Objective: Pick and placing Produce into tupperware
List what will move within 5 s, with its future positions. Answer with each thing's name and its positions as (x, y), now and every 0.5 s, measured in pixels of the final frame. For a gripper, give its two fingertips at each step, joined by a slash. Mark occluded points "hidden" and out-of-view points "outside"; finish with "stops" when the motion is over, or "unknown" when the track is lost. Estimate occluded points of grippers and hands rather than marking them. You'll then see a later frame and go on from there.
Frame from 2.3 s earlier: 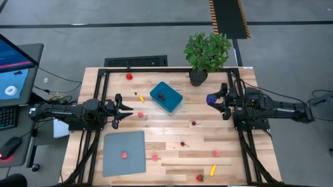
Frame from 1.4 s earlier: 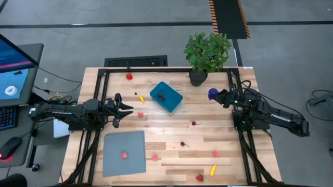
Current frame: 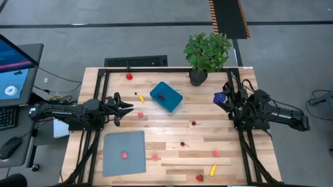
purple grape bunch: (219, 98) (212, 98) (202, 95) (187, 94) (174, 93) (170, 94) hidden hidden hidden (164, 101) (164, 102)
robot's right gripper: (216, 103)/(214, 95) (208, 103)/(210, 94) (199, 98)/(202, 90) (181, 98)/(184, 90) (169, 94)/(173, 89) (167, 97)/(171, 92) (166, 101)/(170, 97) (166, 101)/(170, 97) (165, 102)/(169, 97) (163, 103)/(166, 96) (170, 109)/(170, 98)

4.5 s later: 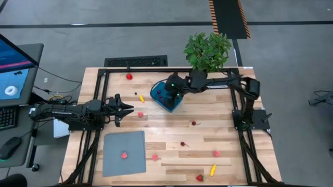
robot's left gripper: (134, 107)/(134, 110) (134, 107)/(134, 110) (134, 107)/(134, 110) (134, 107)/(134, 110) (134, 107)/(134, 110) (134, 107)/(134, 110) (134, 107)/(134, 111) (140, 116)/(139, 119) (150, 129)/(149, 133) (157, 143)/(155, 149) (156, 151)/(153, 158)
robot's right gripper: (163, 103)/(166, 96) (170, 109)/(170, 98) (190, 112)/(188, 100) (205, 116)/(202, 105) (207, 119)/(204, 108) (210, 120)/(208, 111) (210, 123)/(207, 115) (210, 125)/(207, 116) (211, 127)/(208, 118) stops

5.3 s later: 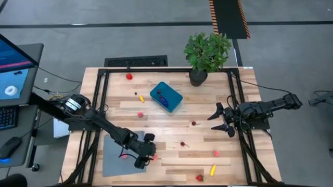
small pink peach: (155, 157) (155, 157) (155, 157) (156, 157) (148, 139) (139, 122) (131, 108) (125, 104) (125, 98) stops
robot's left gripper: (156, 153)/(154, 159) (157, 154)/(155, 161) (156, 155)/(155, 160) (158, 155)/(157, 158) (159, 139)/(158, 143) (147, 117)/(146, 121) (131, 105)/(131, 109) (126, 103)/(126, 107) (126, 96)/(127, 99) stops

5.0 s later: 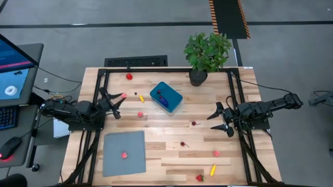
small pink peach: (124, 96) (124, 95) (125, 94) (132, 91) (149, 87) (160, 90) (165, 95) (169, 96) stops
robot's left gripper: (125, 95)/(126, 98) (124, 95)/(124, 96) (125, 93)/(126, 96) (133, 90)/(134, 92) (150, 85)/(151, 87) (163, 89)/(164, 91) (164, 92)/(166, 95) (166, 92)/(168, 98) (160, 89)/(160, 96) (142, 96)/(141, 104) (134, 106)/(132, 114)
robot's right gripper: (211, 128)/(207, 119) (211, 128)/(207, 119) (210, 127)/(207, 118) (210, 127)/(207, 118) (210, 127)/(207, 118) (210, 127)/(207, 118) (210, 127)/(207, 118) (210, 127)/(207, 118) (210, 127)/(207, 117) (211, 126)/(207, 117) (209, 121)/(207, 112)

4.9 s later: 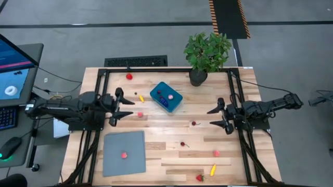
small pink peach: (216, 153) (216, 153) (216, 153) (216, 153) (216, 153) (216, 153) hidden hidden hidden (235, 144) hidden
small yellow banana: (213, 170) (213, 170) (213, 170) (213, 170) (213, 170) (213, 170) (213, 170) (213, 170) (213, 170) (191, 156) (171, 142)
robot's left gripper: (134, 104)/(133, 112) (133, 113)/(131, 121) (134, 112)/(133, 120) stops
robot's right gripper: (210, 122)/(207, 113) (209, 121)/(207, 111) (208, 119)/(207, 109) (211, 128)/(207, 120) (210, 140)/(209, 132) (215, 153)/(216, 144) (216, 154)/(218, 145) (218, 157)/(219, 147) (216, 169)/(214, 159) (216, 170)/(213, 160) (211, 164)/(209, 154)

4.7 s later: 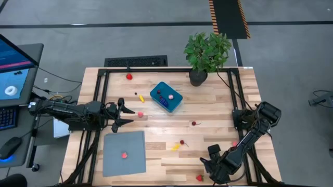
small yellow banana: (176, 147) (168, 139) stops
dark red cherry: (182, 142) (183, 142) (183, 142) (183, 142) (183, 142) hidden hidden hidden hidden (195, 105) (202, 104)
robot's right gripper: (215, 170)/(212, 160) (204, 157)/(202, 147) (189, 149)/(189, 139) (184, 144)/(186, 135) (185, 145)/(188, 136) (184, 146)/(187, 137) (186, 142)/(187, 139) (181, 139)/(181, 139) (177, 125)/(177, 125) (189, 110)/(189, 110) (204, 103)/(204, 103)

